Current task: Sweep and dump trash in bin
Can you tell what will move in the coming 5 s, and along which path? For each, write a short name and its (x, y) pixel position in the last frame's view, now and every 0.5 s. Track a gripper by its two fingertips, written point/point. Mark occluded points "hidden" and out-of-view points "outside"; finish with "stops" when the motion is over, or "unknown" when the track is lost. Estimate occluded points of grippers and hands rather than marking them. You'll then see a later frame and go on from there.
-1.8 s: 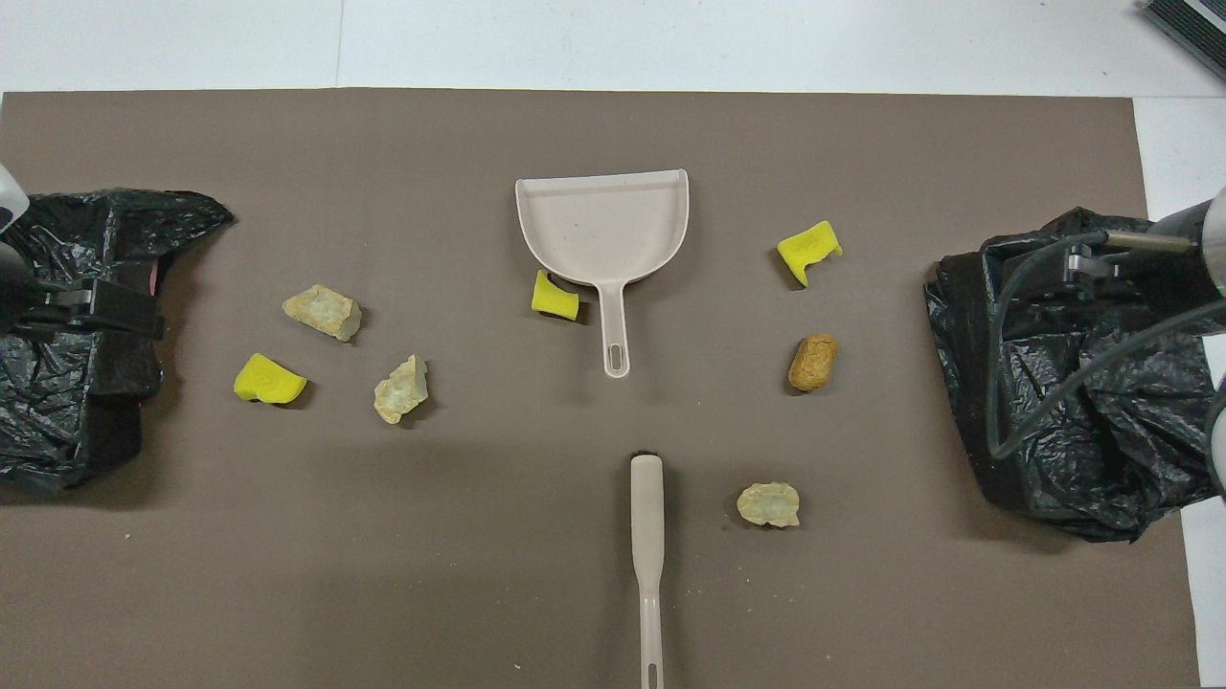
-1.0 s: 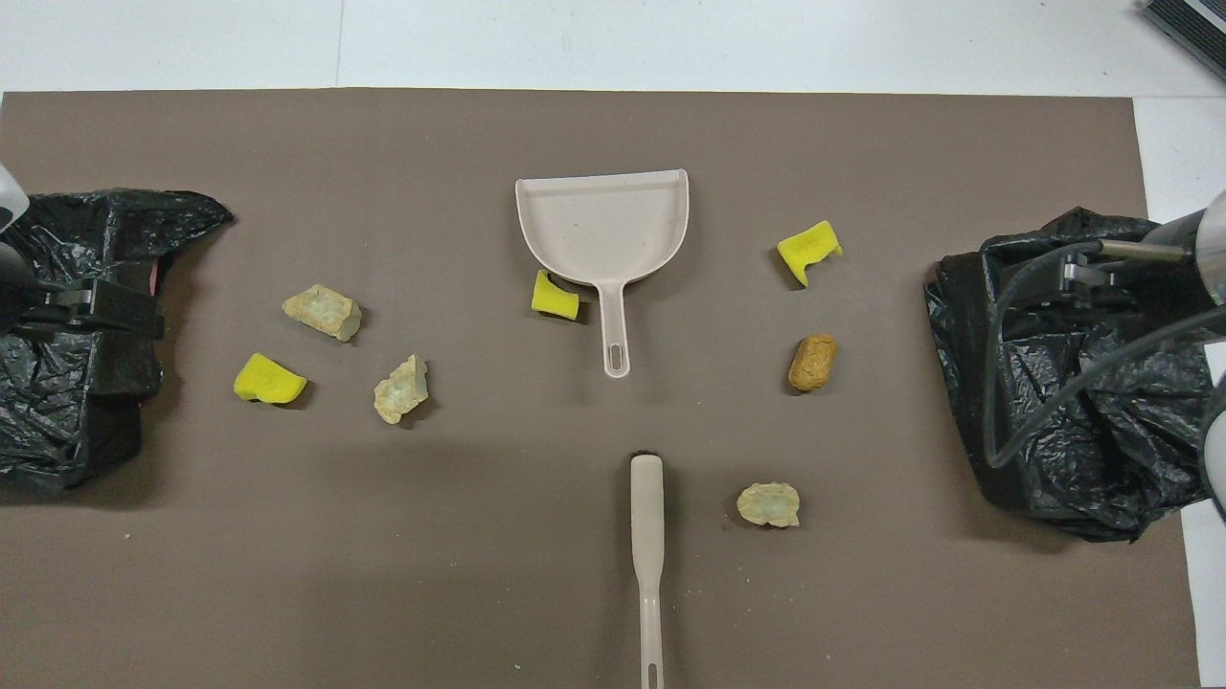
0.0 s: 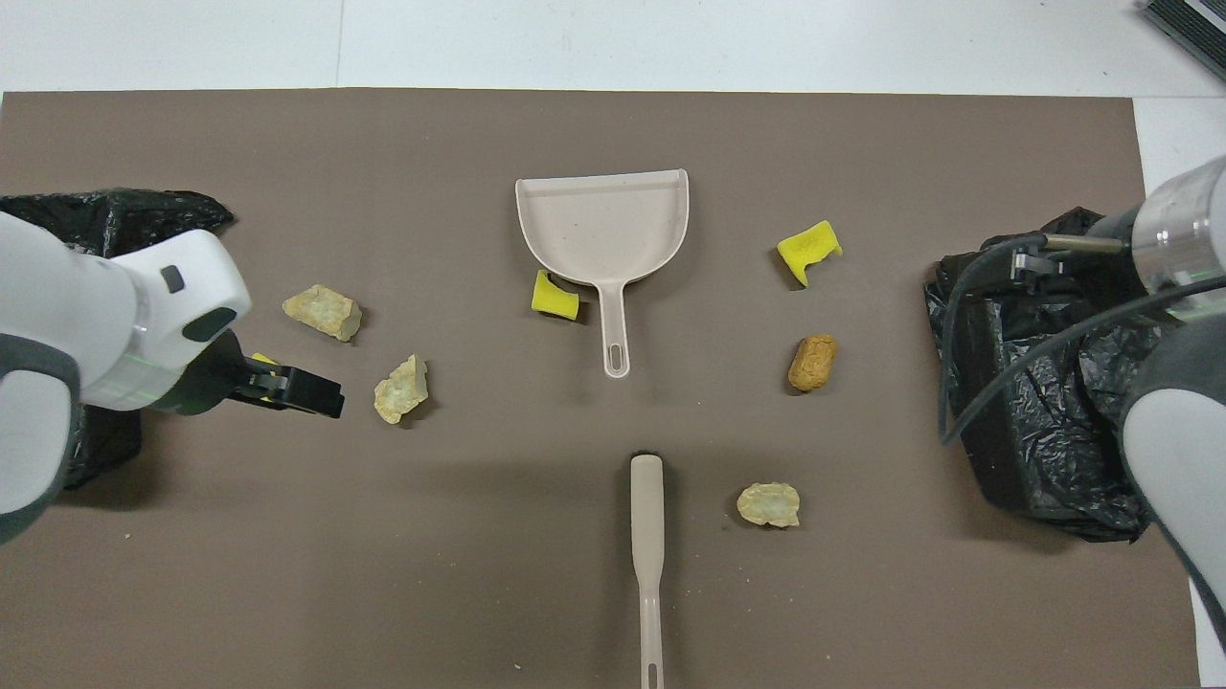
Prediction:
beige dustpan: (603, 239) (603, 239) (603, 239) (603, 239) (603, 239) (621, 225) (629, 194) (630, 178) (650, 219) (689, 261) (699, 290)
beige hand brush: (647, 565) (647, 565) (647, 565) (647, 565) (647, 565) (611, 535) (535, 486) (485, 456) (348, 411) (211, 393) (237, 399)
yellow and green sponge piece: (268, 381) hidden (268, 381) (268, 381) (268, 381) (268, 381) (268, 381) (268, 381) (268, 381) (268, 381) (298, 385)
robot's left gripper: (324, 400)/(243, 389) (484, 476)/(415, 445) (611, 575)/(543, 542) (675, 633)/(603, 607) (671, 626)/(610, 611) (639, 596)/(619, 593) (547, 535)/(527, 536) (436, 453)/(415, 459) (281, 415)/(261, 426) (222, 442)/(202, 451) (314, 430)/(294, 435)
robot's right gripper: (1076, 306)/(969, 292) (912, 283)/(818, 278) (715, 287)/(636, 285) (639, 316)/(569, 318) (629, 318)/(582, 319) (626, 320)/(603, 320) (674, 270)/(651, 275) (719, 282)/(701, 299) (776, 264)/(769, 288) (815, 251)/(817, 275) (791, 271)/(794, 293)

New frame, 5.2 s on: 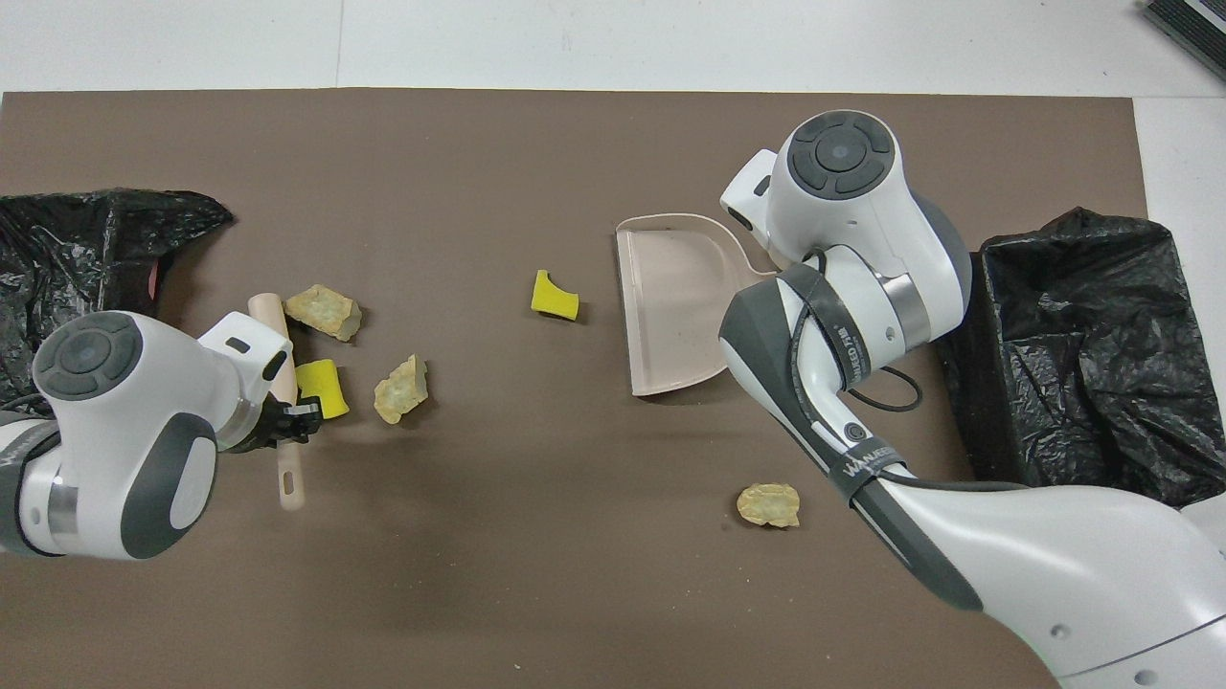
beige dustpan: (693, 304) (640, 327) (625, 354) (628, 356) (630, 364) (626, 367) (626, 369) (630, 369) (638, 353) (663, 339) (822, 272)
beige hand brush: (278, 396) (418, 389) (511, 415) (546, 360) (490, 390) (496, 542) (531, 521) (569, 484) (545, 462) (541, 462) (573, 509)
small yellow sponge piece: (556, 297) (546, 297) (571, 312) (605, 299) (603, 308) (601, 314) (600, 316) (598, 314) (612, 296) (638, 279) (799, 205)
yellow and green sponge piece: (320, 389) (458, 400) (534, 450) (527, 446) (527, 446) (525, 442) (546, 434) (638, 400) (650, 388) (677, 376) (831, 319)
oblong croissant piece: (322, 312) (450, 323) (544, 346) (607, 352) (609, 362) (609, 367) (607, 369) (630, 356) (642, 338) (665, 324) (817, 260)
jagged croissant piece: (400, 389) (469, 434) (511, 471) (506, 465) (502, 461) (502, 461) (521, 436) (607, 415) (611, 399) (631, 384) (775, 325)
robot's left gripper: (352, 425)/(333, 429) (454, 429)/(435, 432) (532, 455)/(513, 456) (565, 402)/(546, 405) (499, 457)/(480, 468) (521, 558)/(504, 573) (567, 543)/(551, 554) (587, 521)/(567, 522) (558, 493)/(539, 496) (545, 505)/(525, 508) (598, 565)/(578, 567)
robot's right gripper: (778, 274)/(781, 297) (732, 299)/(736, 322) (718, 317)/(723, 340) (722, 316)/(726, 339) (722, 315)/(729, 337) (719, 320)/(727, 342) (718, 321)/(726, 343) (723, 319)/(731, 340) (742, 306)/(748, 329) (830, 264)/(832, 288) (1015, 235)/(1016, 263)

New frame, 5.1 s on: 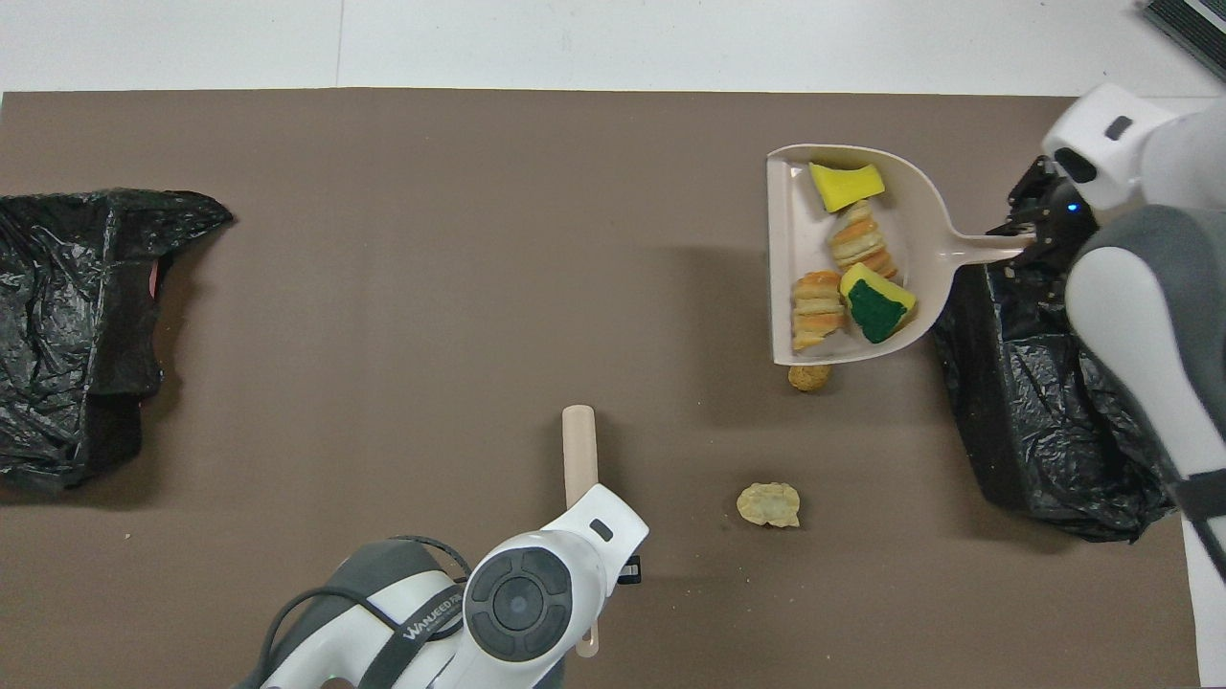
beige dustpan: (868, 253) (1134, 302) (1149, 312) (1176, 349) (1180, 360) (1173, 354) (1120, 327) (972, 275) (778, 219) (634, 204) (577, 225)
small yellow sponge piece: (845, 184) (1109, 234) (1124, 245) (1114, 290) (1065, 304) (1042, 308) (1042, 308) hidden hidden (1042, 308) (1042, 308)
yellow and green sponge piece: (875, 302) (1147, 352) (1163, 360) (1178, 397) (1119, 433) (1091, 455) (1098, 455) hidden (1098, 455) stops
oblong croissant piece: (860, 241) (1128, 293) (1144, 304) (1158, 340) (1100, 352) (1056, 358) (1046, 362) hidden (1046, 362) stops
jagged croissant piece: (816, 308) (1086, 364) (1101, 375) (1115, 413) (1066, 412) (1042, 406) (1042, 406) hidden (1042, 406) stops
robot's left gripper: (597, 571)/(577, 572) (580, 514)/(520, 522) (469, 396)/(397, 411) (362, 319)/(288, 334) (244, 315)/(155, 314) (180, 336)/(78, 329) (158, 337)/(53, 331) (159, 324)/(54, 319) stops
robot's right gripper: (1078, 233)/(1078, 262) outside outside outside outside outside outside (1055, 294)/(1040, 321) (818, 274)/(794, 287) (635, 286)/(612, 287) (584, 309)/(561, 309)

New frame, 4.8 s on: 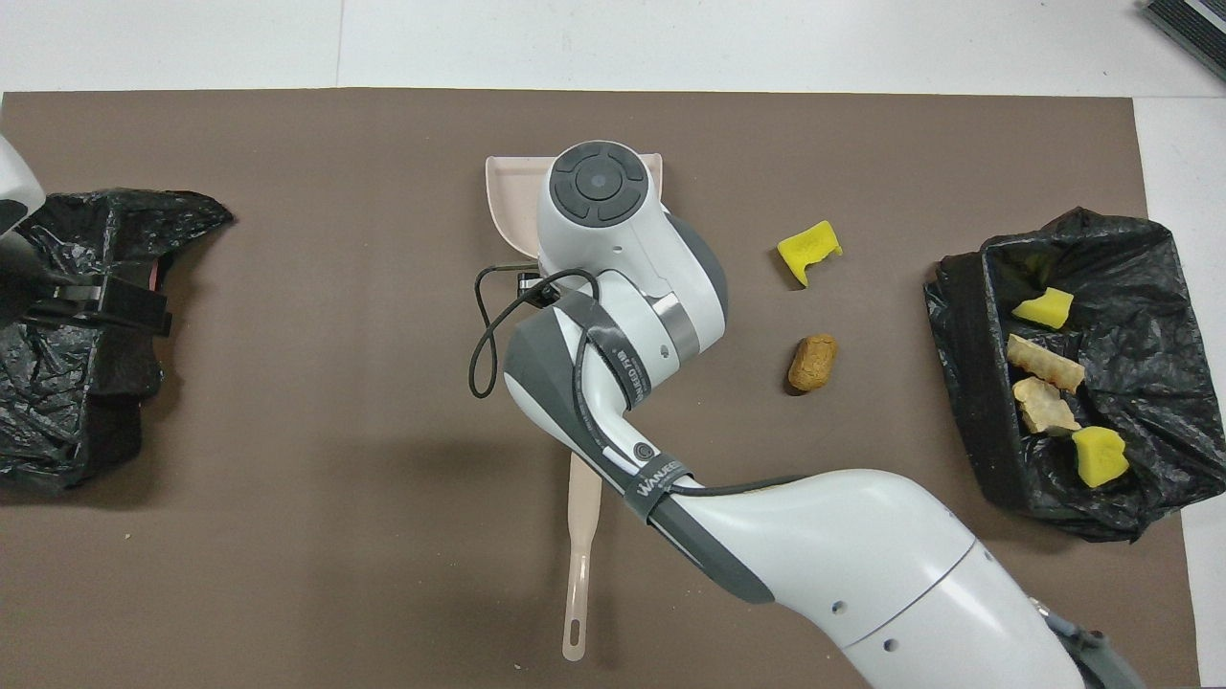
beige hand brush: (582, 528) (582, 528) (582, 528) (582, 528) (582, 528) (582, 528) (582, 528) (581, 530) (659, 540) (764, 547) (791, 549)
robot's left gripper: (158, 323)/(53, 317) (158, 323)/(53, 317) (158, 323)/(53, 317) (158, 323)/(53, 317) (163, 322)/(58, 316) (307, 278)/(205, 273) (431, 257)/(338, 250) (532, 263)/(451, 262) (585, 281)/(510, 280) (621, 314)/(555, 312) (590, 304)/(566, 304)
robot's right gripper: (589, 306)/(566, 306) (589, 307)/(565, 307) (594, 297)/(549, 296) (657, 370)/(571, 367) (668, 545)/(584, 539) (623, 586)/(549, 577) (610, 595)/(542, 582) (583, 596)/(558, 591) (658, 610)/(636, 605) (761, 614)/(742, 604) (765, 624)/(746, 611)

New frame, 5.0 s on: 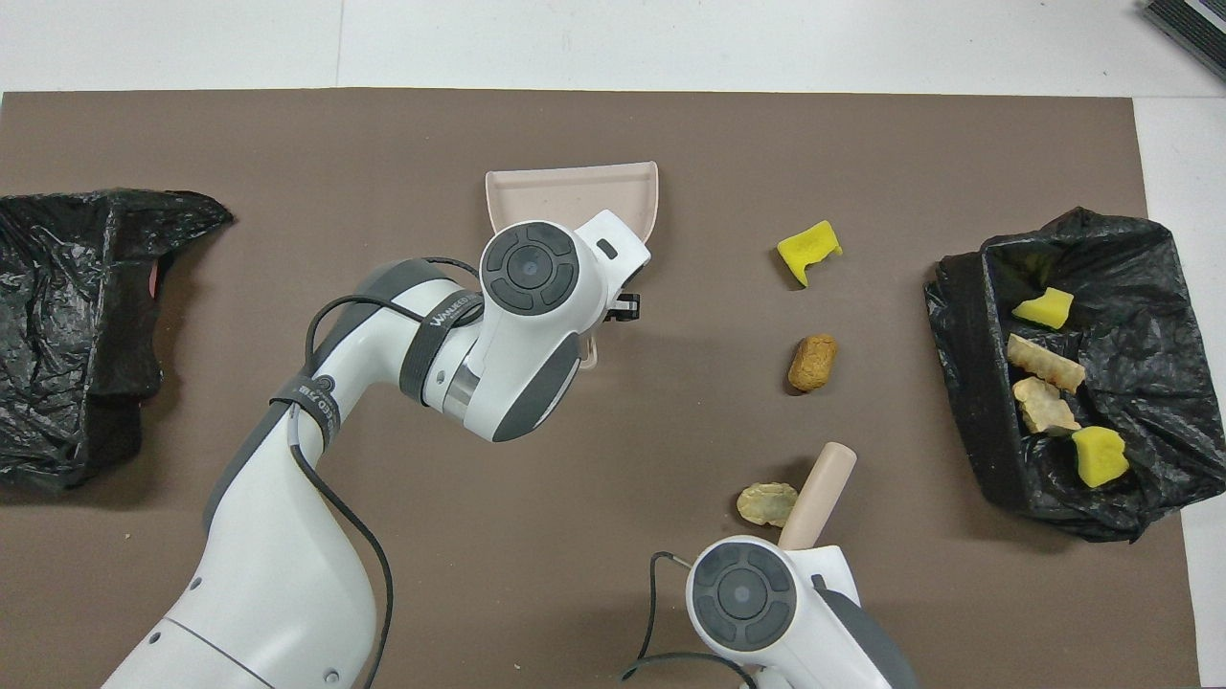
beige dustpan: (573, 232) (534, 209) (509, 242) (496, 319) (515, 392) (532, 410) (533, 410) (537, 407) (549, 404) (564, 404) (567, 407)
beige hand brush: (791, 549) (755, 536) (727, 496) (694, 476) (651, 490) (615, 499) (603, 494) (751, 415) (860, 397) (834, 425) (752, 450)
brown nugget: (812, 362) (812, 362) (812, 362) (812, 362) (812, 362) (812, 362) (812, 362) hidden (812, 362) (784, 366) (715, 384)
pale oval bread piece: (768, 505) (747, 500) (710, 463) (666, 445) (617, 456) (577, 465) (561, 461) (571, 457) (589, 451) (605, 450) (607, 454)
robot's left gripper: (590, 304)/(566, 304) (519, 294)/(493, 289) (428, 329)/(408, 311) (393, 378)/(384, 354) (412, 425)/(408, 399) (435, 436)/(432, 411) (436, 437)/(432, 412) (439, 438)/(434, 413) (454, 444)/(445, 420) (475, 454)/(467, 430) (474, 453)/(467, 429)
robot's right gripper: (765, 624)/(746, 611) (733, 595)/(715, 583) (696, 540)/(677, 531) (679, 539)/(659, 534) (660, 553)/(640, 549) (616, 577)/(595, 575) (671, 521)/(650, 523) (820, 444)/(799, 448) (905, 445)/(882, 445) (855, 486)/(834, 485) (727, 532)/(706, 532)

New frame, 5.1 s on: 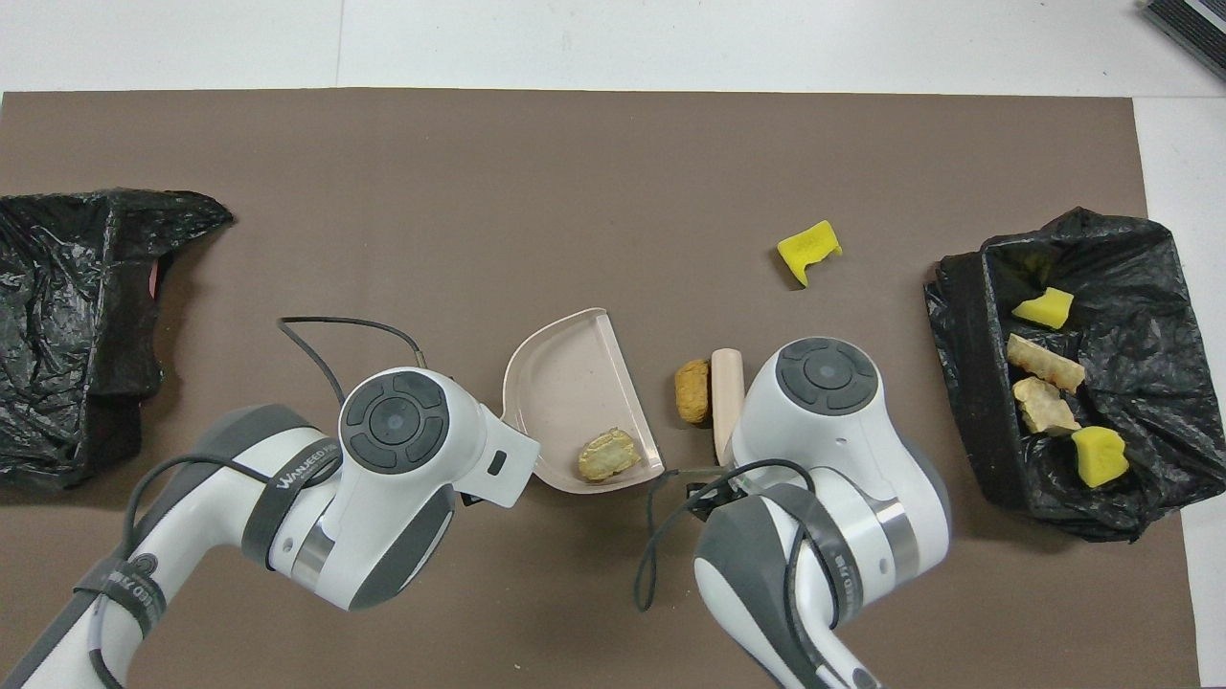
beige dustpan: (567, 408) (565, 408) (565, 407) (565, 406) (565, 406) (565, 406) (563, 404) (480, 346) (373, 299) (235, 299) (94, 327)
beige hand brush: (732, 457) (701, 413) (779, 358) (896, 264) (839, 285) (744, 337) (663, 417) (661, 488) (640, 543) (627, 561) (625, 561)
notched yellow sponge piece: (808, 251) (808, 251) (808, 251) (806, 252) (772, 269) (676, 322) (578, 377) (480, 323) (373, 272) (246, 270) (113, 293)
brown nugget: (693, 390) (621, 406) (621, 405) (621, 404) (620, 403) (619, 402) (594, 415) (502, 358) (390, 313) (254, 316) (113, 344)
pale oval bread piece: (607, 455) (603, 457) (603, 455) (603, 454) (603, 453) (603, 452) (602, 457) (517, 400) (404, 358) (265, 365) (121, 396)
robot's left gripper: (474, 453)/(467, 429) (473, 448)/(466, 423) (473, 446)/(466, 421) (473, 445)/(466, 421) (473, 445)/(466, 421) (473, 449)/(466, 425) (463, 436)/(455, 413) (377, 381)/(371, 358) (261, 329)/(255, 304) (66, 322)/(67, 294) outside
robot's right gripper: (703, 537)/(682, 538) (745, 482)/(722, 485) (889, 388)/(867, 395) (945, 302)/(925, 311) (854, 332)/(836, 341) (713, 447)/(697, 458) (732, 498)/(712, 509) (698, 561)/(676, 564) (653, 632)/(632, 632) (641, 632)/(621, 632) (660, 611)/(598, 610)

